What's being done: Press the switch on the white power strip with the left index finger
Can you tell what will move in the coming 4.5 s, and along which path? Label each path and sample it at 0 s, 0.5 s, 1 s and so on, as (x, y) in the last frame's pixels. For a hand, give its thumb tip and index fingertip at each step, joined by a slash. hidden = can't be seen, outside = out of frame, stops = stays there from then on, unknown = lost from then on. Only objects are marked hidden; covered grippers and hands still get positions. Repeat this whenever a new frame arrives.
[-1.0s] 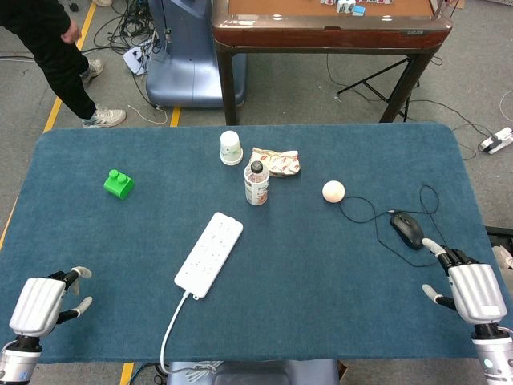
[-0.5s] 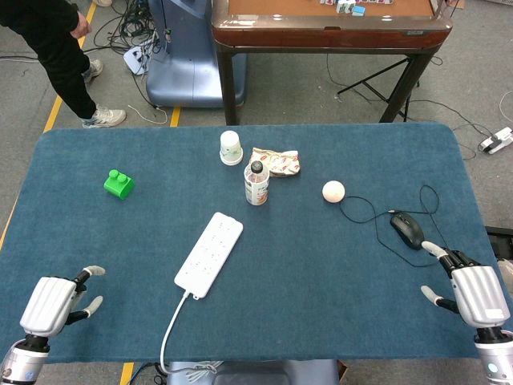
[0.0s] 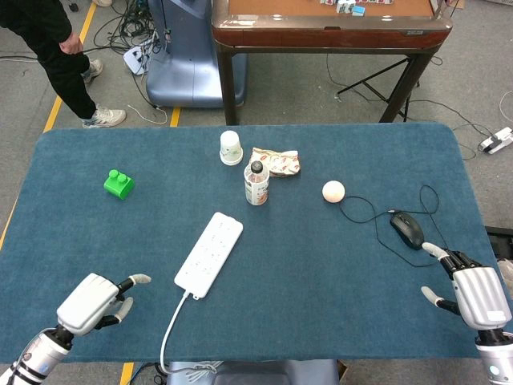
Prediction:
left robot hand: (131, 299)/(150, 279) (160, 303)/(180, 286) (167, 299)/(186, 282) (170, 294)/(188, 277) (172, 292)/(188, 275) (176, 294)/(193, 278) (176, 294)/(193, 278) (178, 293)/(195, 276) (172, 287)/(191, 268) (120, 280)/(137, 252)
bystander's hand: (83, 47)/(78, 52) (83, 26)/(79, 32) (84, 53)/(79, 59) (87, 29)/(83, 35) (81, 31)/(77, 36) outside outside outside outside outside

